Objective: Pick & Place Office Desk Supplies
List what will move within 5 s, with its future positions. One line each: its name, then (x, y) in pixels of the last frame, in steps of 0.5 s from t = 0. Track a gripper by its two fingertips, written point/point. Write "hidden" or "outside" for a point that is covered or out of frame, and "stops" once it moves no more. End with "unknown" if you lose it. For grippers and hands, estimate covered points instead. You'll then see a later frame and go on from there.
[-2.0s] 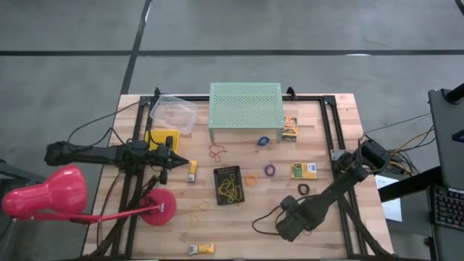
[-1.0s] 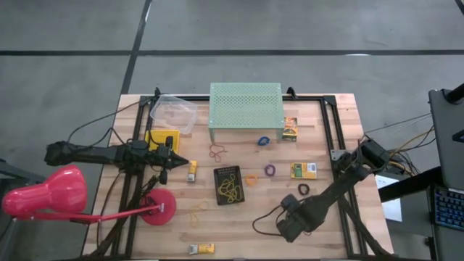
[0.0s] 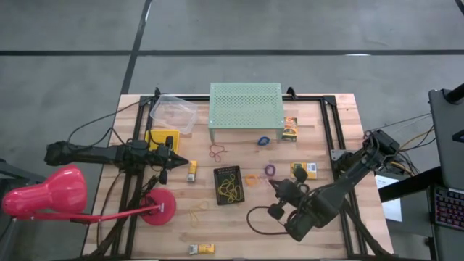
red rubber band: (265, 180) (254, 178) (240, 186) (232, 183) (228, 182) (229, 185) (230, 188) stops
robot's right gripper: (270, 181)/(270, 181) (259, 179)/(259, 179) (245, 186)/(245, 186) (234, 182)/(234, 182) (233, 178)/(233, 178) (235, 182)/(235, 182) (231, 185)/(231, 185) (229, 186)/(229, 186) (230, 187)/(230, 185) (228, 189)/(229, 182) (228, 179)/(228, 172)

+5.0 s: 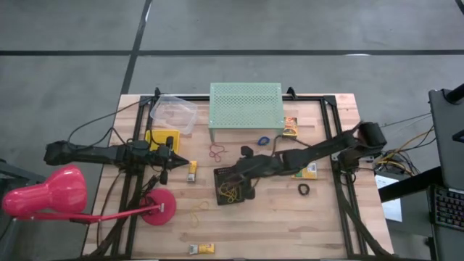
robot's left gripper: (189, 162)/(189, 163) (189, 162)/(189, 163) (189, 162)/(189, 163) (189, 162)/(189, 163) (189, 162)/(189, 163) (189, 162)/(189, 163) (189, 161)/(189, 162) (185, 162)/(186, 163) (191, 143)/(191, 144) (207, 141)/(209, 146) (212, 145)/(214, 153)
robot's right gripper: (228, 179)/(228, 172) (257, 171)/(257, 164) (281, 162)/(281, 156) stops

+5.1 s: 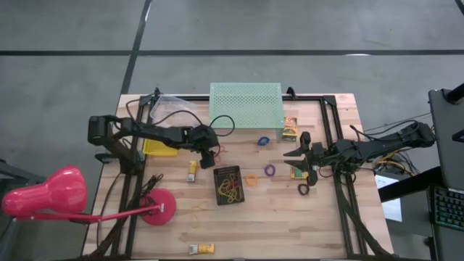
red rubber band: (217, 152) (217, 152) (217, 152) (216, 152) (217, 158) (217, 164) (220, 172) (223, 177) (225, 178) stops
robot's left gripper: (213, 145)/(215, 153) (212, 147)/(214, 155) (211, 148)/(213, 154) (211, 150)/(211, 150) (211, 150)/(211, 150) (214, 157)/(214, 157) (216, 172)/(216, 172) (223, 175)/(223, 175) (224, 176)/(224, 176) (224, 174)/(225, 177) (222, 171)/(224, 180)

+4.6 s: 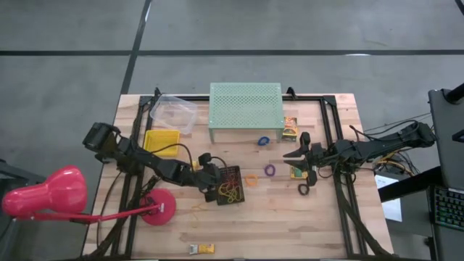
yellow rubber band: (198, 213) (198, 213) (198, 213) (198, 213) (198, 213) (198, 213) (198, 213) (198, 213) (198, 213) (197, 211) (200, 199)
robot's left gripper: (224, 174)/(225, 179) (220, 169)/(222, 178) (205, 167)/(207, 175) (197, 176)/(200, 183) (197, 188)/(200, 195) (199, 199)/(201, 207) (196, 202)/(197, 210) (194, 200)/(196, 206) (196, 202)/(196, 203) (196, 202)/(196, 202) (200, 195)/(200, 195)

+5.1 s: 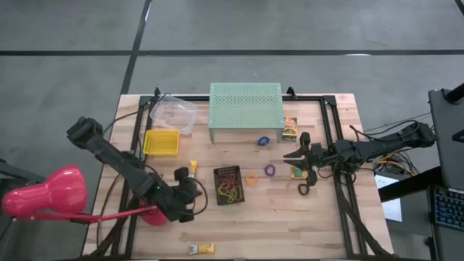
yellow rubber band: (201, 196) (212, 189) (224, 181) stops
robot's left gripper: (202, 193)/(202, 193) (214, 170)/(214, 170) (223, 167)/(223, 167) (223, 175)/(223, 176) (222, 176)/(222, 177) (222, 175)/(223, 179) (221, 173)/(221, 178) (211, 181)/(212, 186) (202, 186)/(203, 191) (199, 167)/(202, 171) (195, 145)/(199, 148)

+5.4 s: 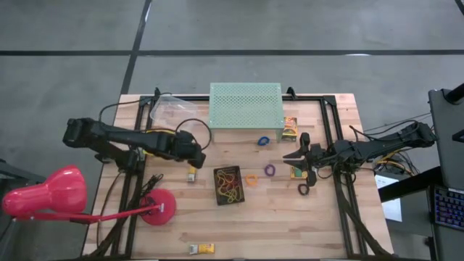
robot's left gripper: (185, 151)/(194, 155) (185, 160)/(195, 162) (187, 168)/(198, 170) (188, 169)/(198, 171) (189, 169)/(196, 171) (193, 167)/(199, 169) (188, 140)/(193, 142) (173, 112)/(179, 112) (172, 108)/(178, 108) (175, 115)/(181, 115) (177, 117)/(182, 118)

